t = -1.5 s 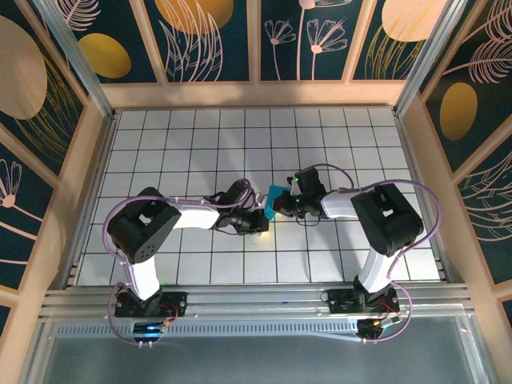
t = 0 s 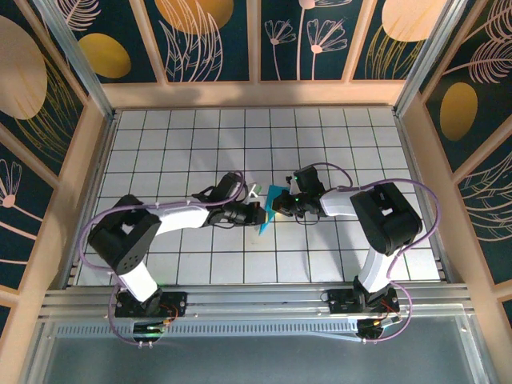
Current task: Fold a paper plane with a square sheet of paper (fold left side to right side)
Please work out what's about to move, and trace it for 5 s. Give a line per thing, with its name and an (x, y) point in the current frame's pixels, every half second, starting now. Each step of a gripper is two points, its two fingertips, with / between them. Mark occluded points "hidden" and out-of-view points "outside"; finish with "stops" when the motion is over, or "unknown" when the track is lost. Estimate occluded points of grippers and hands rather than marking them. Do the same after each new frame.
blue paper plane: (273, 204) (273, 204) (273, 204) (273, 204) (273, 204) (276, 202) (281, 198) (281, 198) (280, 198) (280, 194) (288, 184)
robot's left gripper: (266, 220)/(266, 220) (274, 216)/(275, 216) (272, 220)/(273, 220) (268, 224)/(268, 224) (261, 232)/(262, 232) (253, 229)/(254, 229) (225, 193)/(237, 192) (205, 194)/(224, 191) (201, 193)/(221, 189) (200, 193)/(221, 189) (196, 190)/(218, 183)
robot's right gripper: (273, 209)/(273, 209) (273, 209)/(273, 209) (273, 209)/(273, 209) (273, 209)/(273, 209) (273, 209)/(273, 209) (274, 201)/(279, 202) (272, 189)/(286, 194) (277, 191)/(290, 196) (281, 194)/(289, 197) (286, 190)/(287, 191) (296, 181)/(296, 181)

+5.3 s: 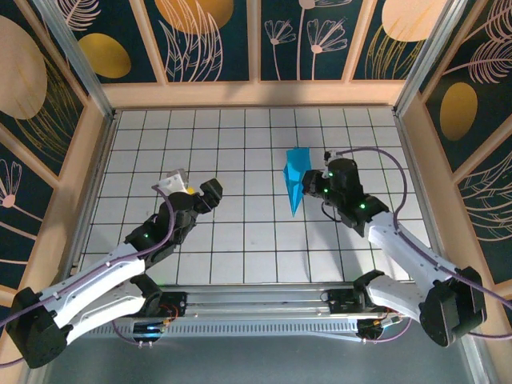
blue paper plane: (298, 174) (282, 186) (264, 200) (261, 206) (257, 212) stops
robot's left gripper: (193, 189)/(214, 180) (193, 189)/(214, 180) (196, 191)/(218, 182) (197, 192)/(218, 183) (198, 194)/(220, 185) (201, 196)/(223, 187) (211, 200)/(231, 192) (239, 210)/(251, 206) (246, 209)/(247, 208) stops
robot's right gripper: (305, 176)/(305, 176) (289, 187)/(289, 187) (271, 199)/(271, 199) (261, 208)/(261, 208) (261, 210)/(262, 211) (261, 208)/(265, 211) (269, 196)/(279, 200) (276, 201)/(288, 204) (267, 209)/(276, 211) (256, 215)/(268, 217) (255, 217)/(268, 219)

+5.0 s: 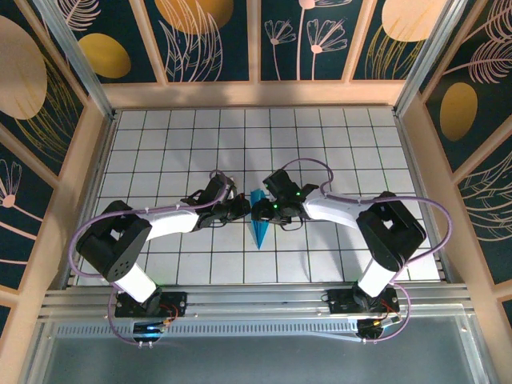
blue paper plane: (259, 214) (262, 214) (262, 214) (262, 214) (261, 214) (260, 211) (262, 198) (271, 176) (278, 163) stops
robot's left gripper: (249, 208)/(249, 208) (250, 207)/(250, 207) (251, 207)/(251, 207) (251, 207)/(252, 207) (251, 207)/(252, 207) (250, 208)/(252, 207) (218, 185)/(231, 179) (191, 202)/(207, 196) (191, 203)/(208, 197) stops
robot's right gripper: (255, 217)/(268, 219) (255, 216)/(267, 218) (255, 217)/(267, 219) (258, 222)/(265, 223) (259, 226)/(264, 226) (259, 226)/(260, 226) (261, 198)/(261, 198) (277, 170)/(277, 170) (279, 175)/(279, 175) stops

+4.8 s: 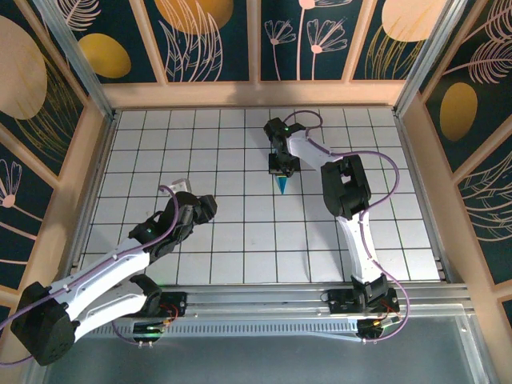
robot's left gripper: (192, 205)/(210, 199) (193, 206)/(211, 200) (194, 206)/(211, 200) (194, 206)/(211, 200) (194, 206)/(212, 200) (195, 204)/(213, 199) (197, 205)/(215, 199) (198, 202)/(217, 196) (190, 196)/(215, 186) (158, 181)/(188, 169) (144, 181)/(176, 172)
robot's right gripper: (282, 175)/(282, 175) (281, 176)/(281, 176) (280, 176)/(282, 176) (280, 176)/(284, 176) (280, 177)/(289, 177) (281, 177)/(289, 178) (281, 175)/(290, 176) (281, 175)/(292, 176) (287, 162)/(302, 164) (320, 155)/(341, 159) (355, 171)/(383, 180)

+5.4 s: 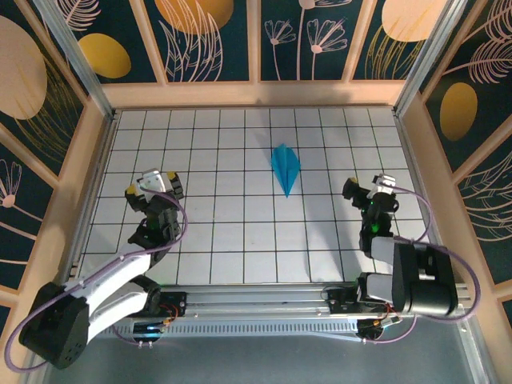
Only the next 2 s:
robot's right gripper: (354, 179)/(380, 187) (348, 175)/(374, 179) stops

